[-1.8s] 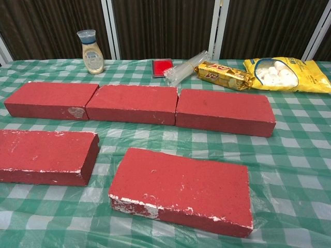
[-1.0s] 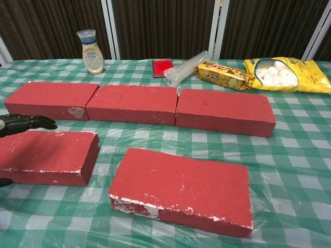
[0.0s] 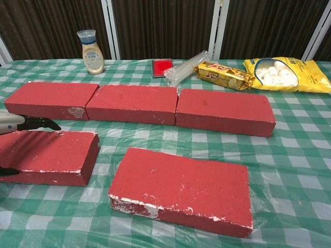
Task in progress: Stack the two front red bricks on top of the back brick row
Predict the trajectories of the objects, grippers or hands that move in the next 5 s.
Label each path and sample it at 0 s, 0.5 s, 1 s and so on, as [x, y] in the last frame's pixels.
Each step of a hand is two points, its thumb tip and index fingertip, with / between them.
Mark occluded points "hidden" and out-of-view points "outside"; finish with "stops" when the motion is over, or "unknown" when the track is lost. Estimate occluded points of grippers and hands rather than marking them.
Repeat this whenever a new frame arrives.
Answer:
red brick with chipped edges: [32, 157] [31, 156] [30, 156] [31, 154] [37, 141] [72, 104] [95, 87] [99, 85] [95, 84] [93, 86] [93, 87]
left robot hand: [19, 172]/[61, 129] [16, 172]/[57, 130] [13, 172]/[55, 130] [14, 171]/[55, 127] [16, 159]/[58, 113] [55, 118]/[88, 80] [82, 98]/[108, 67] [88, 94]/[111, 65] [85, 94]/[108, 65] [83, 95]/[106, 67] [82, 96]/[105, 68]

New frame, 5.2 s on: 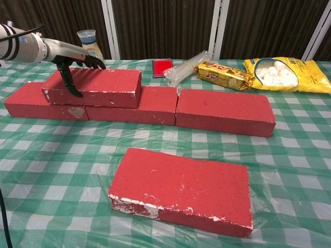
red brick with white scuffed side: [183, 190] [183, 190] [183, 190] [183, 190] [183, 190] [183, 190] [183, 190] [184, 189] [186, 163] [188, 97] [190, 62]
left robot hand: [82, 96]/[105, 69] [81, 94]/[106, 68] [80, 94]/[105, 69] [67, 99]/[96, 68] [8, 125]/[47, 82] outside outside outside outside outside outside
right robot hand: outside outside outside outside [314, 179]/[307, 110] [229, 221]/[209, 139] [199, 227]/[183, 150] [196, 222]/[185, 154] [201, 195]/[190, 130] [205, 124]/[195, 67] [206, 82]/[197, 37]

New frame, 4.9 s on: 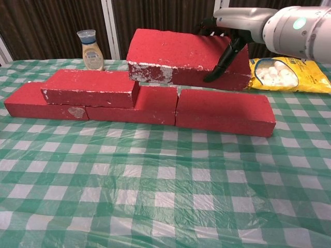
red brick with white scuffed side: [189, 59] [197, 73] [191, 78] [185, 85] [183, 88] [183, 91] [183, 93] [183, 94] [183, 94] [183, 94] [179, 94]
right robot hand: [204, 80]/[196, 34] [210, 88]/[202, 51] [204, 92]/[197, 57] [198, 99]/[188, 64] [196, 102]/[186, 67] [195, 104]/[185, 66] [195, 107]/[185, 69] [198, 104]/[187, 66] [255, 90]/[237, 48] [260, 114]/[240, 83] [247, 125]/[228, 94]

